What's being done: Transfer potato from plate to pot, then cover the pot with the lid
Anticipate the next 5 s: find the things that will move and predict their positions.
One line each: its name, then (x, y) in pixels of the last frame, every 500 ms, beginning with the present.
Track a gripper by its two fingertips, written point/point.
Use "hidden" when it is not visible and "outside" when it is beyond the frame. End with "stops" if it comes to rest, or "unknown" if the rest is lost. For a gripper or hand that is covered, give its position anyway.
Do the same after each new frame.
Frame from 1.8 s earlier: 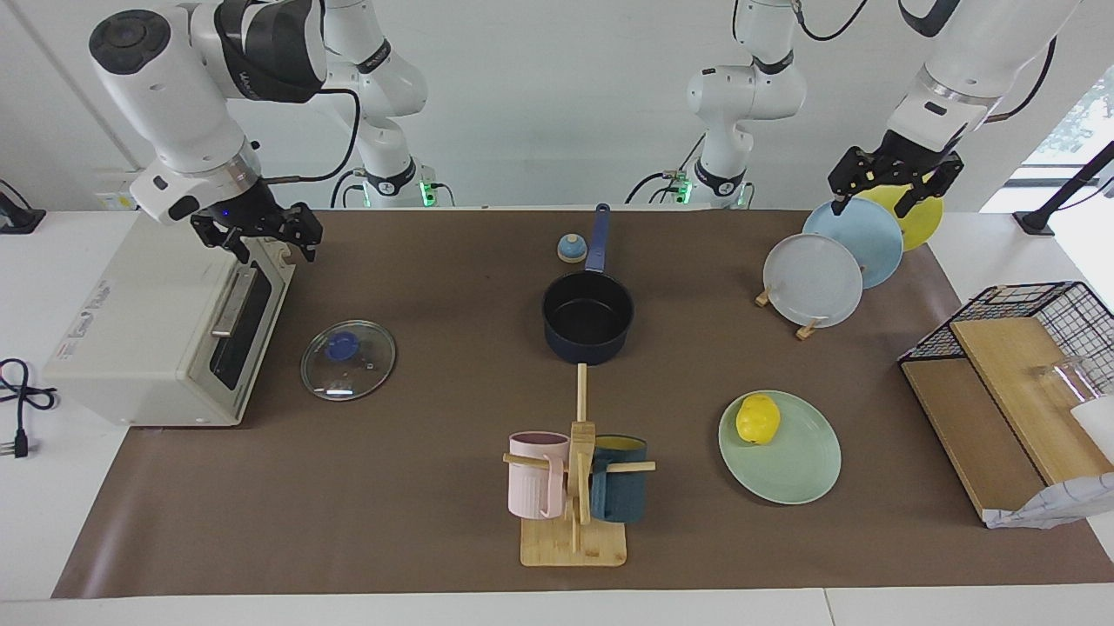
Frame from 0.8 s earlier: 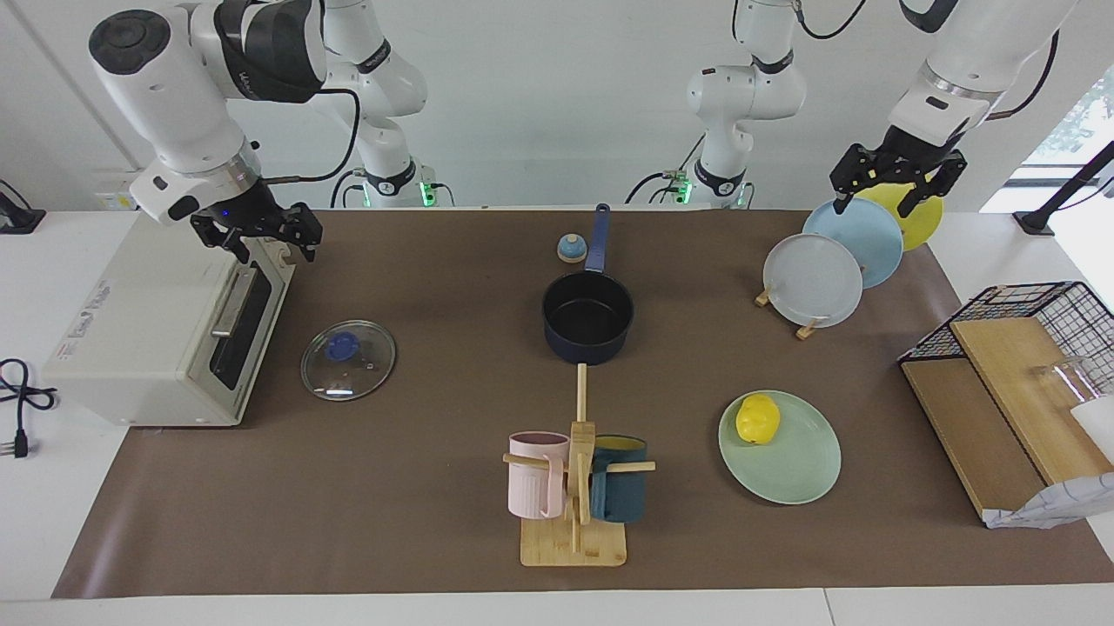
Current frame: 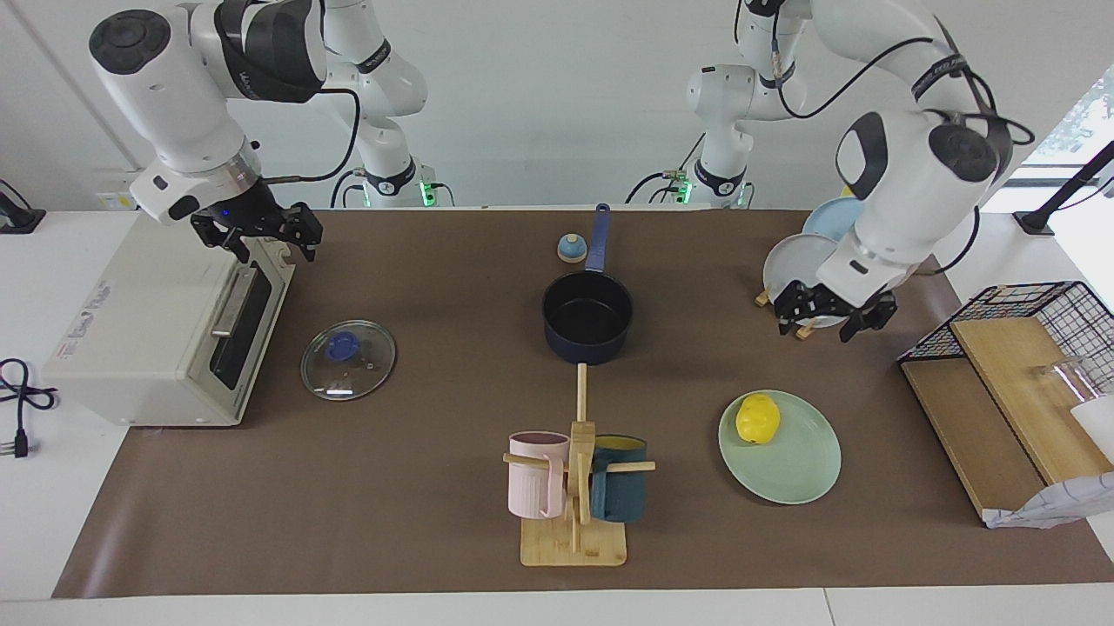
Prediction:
yellow potato: (757, 419) (757, 419) (757, 419) (757, 419) (758, 420) (763, 379) (686, 306) (621, 297) (602, 309) (589, 310) (583, 312)
robot's left gripper: (785, 332)/(842, 338) (742, 387)/(795, 398) (739, 406)/(790, 418) (732, 417)/(782, 429) (738, 421)/(774, 429) (760, 395)/(798, 399) (650, 285)/(685, 280) (599, 301)/(629, 293) (584, 317)/(614, 310) (570, 317)/(599, 312) (565, 319)/(595, 315)
robot's right gripper: (248, 259)/(309, 257) (248, 259)/(309, 257) (244, 258)/(305, 257) (260, 283)/(320, 276) (309, 332)/(361, 322) (319, 347)/(369, 338) (321, 350)/(369, 340) (321, 354)/(367, 342) stops

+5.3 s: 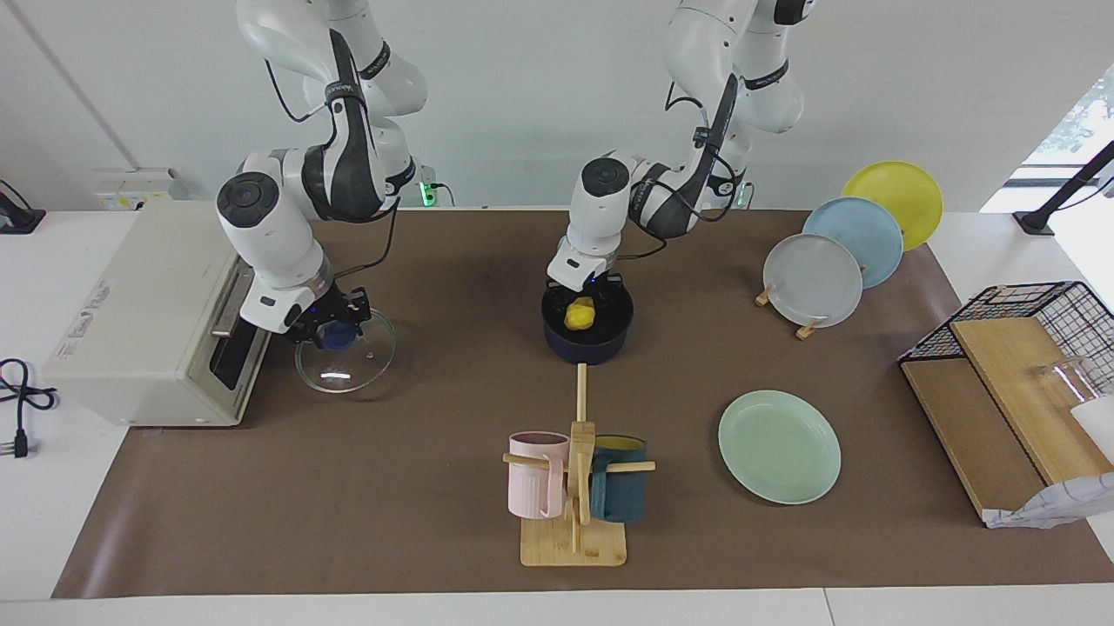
glass lid with blue knob: (345, 349) (394, 326) (445, 317) (501, 307) (557, 300) (584, 308) stops
robot's left gripper: (562, 317)/(592, 314) (561, 318)/(599, 315) (580, 308)/(625, 303) (664, 257)/(715, 252) (828, 233)/(883, 233) (838, 210)/(895, 211) (833, 215)/(890, 216) (833, 215)/(892, 217) (822, 224)/(880, 227) stops
robot's right gripper: (322, 345)/(357, 333) (373, 317)/(410, 307) (422, 308)/(459, 299) (479, 299)/(514, 291) (553, 284)/(587, 279) (567, 299)/(600, 295) stops

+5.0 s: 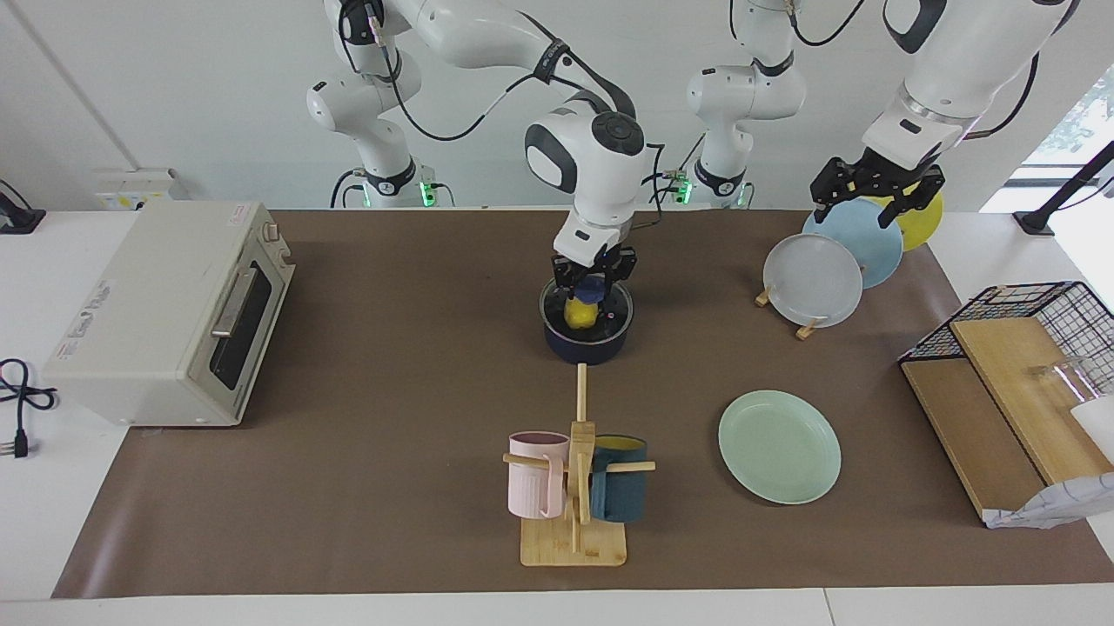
robot's right gripper: (571, 297)/(603, 293) (569, 298)/(604, 293) (552, 302)/(600, 297) (480, 284)/(534, 282) (354, 300)/(413, 296) (316, 292)/(377, 287) (300, 277)/(361, 274) (290, 257)/(352, 255) (276, 251)/(339, 251) (249, 253)/(311, 251) (249, 253)/(312, 251)

